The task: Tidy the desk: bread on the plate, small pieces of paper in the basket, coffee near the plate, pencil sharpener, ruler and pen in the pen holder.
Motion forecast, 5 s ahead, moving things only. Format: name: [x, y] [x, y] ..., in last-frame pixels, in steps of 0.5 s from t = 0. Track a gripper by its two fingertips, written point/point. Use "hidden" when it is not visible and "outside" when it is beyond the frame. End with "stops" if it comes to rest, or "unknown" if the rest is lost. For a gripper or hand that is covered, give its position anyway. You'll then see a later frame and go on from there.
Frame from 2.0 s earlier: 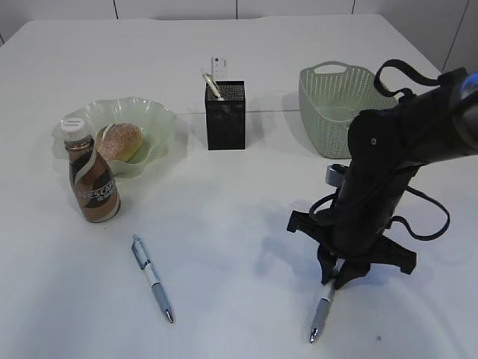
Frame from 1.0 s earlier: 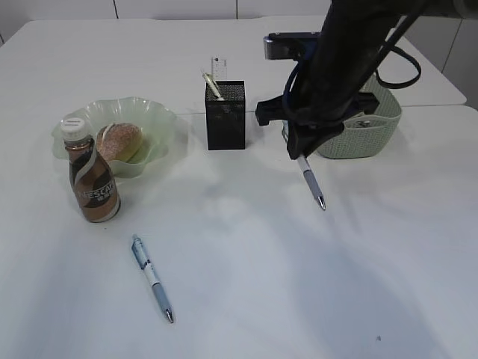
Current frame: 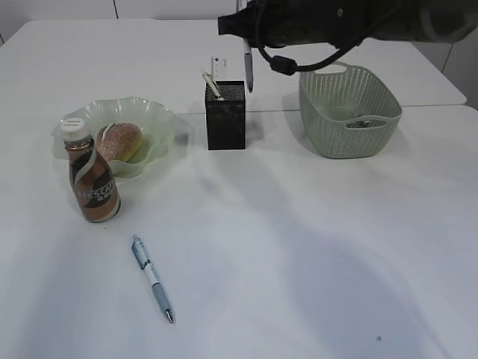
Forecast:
grey and white pen: [246, 46] [234, 44] [223, 43] [220, 52] [222, 74] [221, 92] [220, 103] [220, 103] [220, 103] hidden hidden
robot's right gripper: [242, 30]/[249, 30] [226, 36]/[233, 35] [218, 34]/[224, 32] [219, 39]/[226, 38] [221, 66]/[228, 64] [219, 80]/[236, 74] [226, 57]/[246, 51] [252, 71]/[275, 66] [228, 125]/[252, 123] [158, 170]/[187, 163] [135, 212]/[166, 202]

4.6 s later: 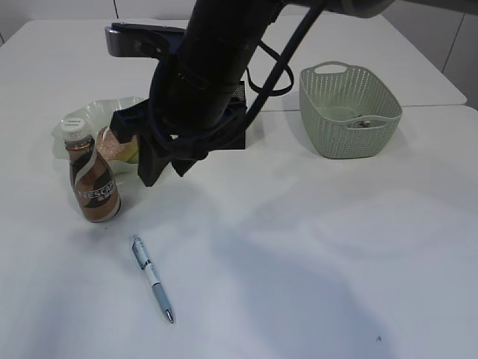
blue and white pen: [152, 279] [152, 279] [152, 279] [152, 279] [152, 279] [154, 278] [158, 275] [162, 265] [153, 240] [150, 162] [173, 97]
robot's right gripper: [145, 178]/[175, 170] [135, 238]/[165, 227] [125, 266]/[154, 250] [128, 259]/[155, 244] [133, 271]/[158, 256] [137, 277]/[163, 261] [148, 284]/[172, 267] [162, 275]/[168, 270] [150, 246]/[156, 242] [144, 164]/[151, 159] [155, 73]/[162, 69]

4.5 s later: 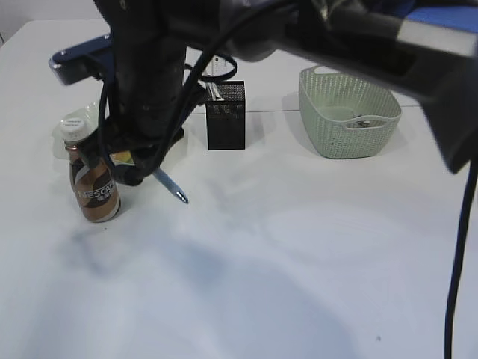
blue and white pen: [149, 165] [172, 100] [194, 46] [214, 28] [212, 45] [215, 50] [224, 53] [225, 62] [226, 81] [226, 95] [226, 95]
robot's right gripper: [143, 171]/[150, 167] [153, 74]/[161, 70] [194, 42]/[201, 38] [211, 26]/[217, 24] [208, 40]/[213, 39] [216, 55]/[221, 53] [223, 55]/[229, 53] [225, 61]/[231, 60] [224, 68]/[230, 65] [219, 72]/[236, 66] [227, 41]/[245, 33]

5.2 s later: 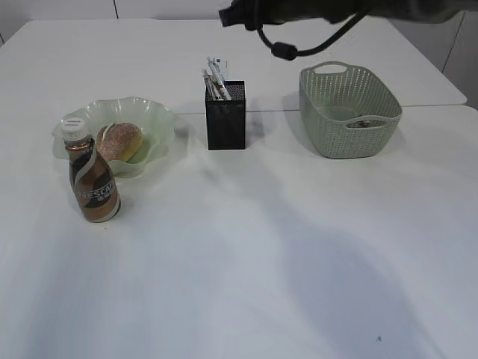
robot's right gripper: [236, 17]/[256, 9] outside outside outside stops

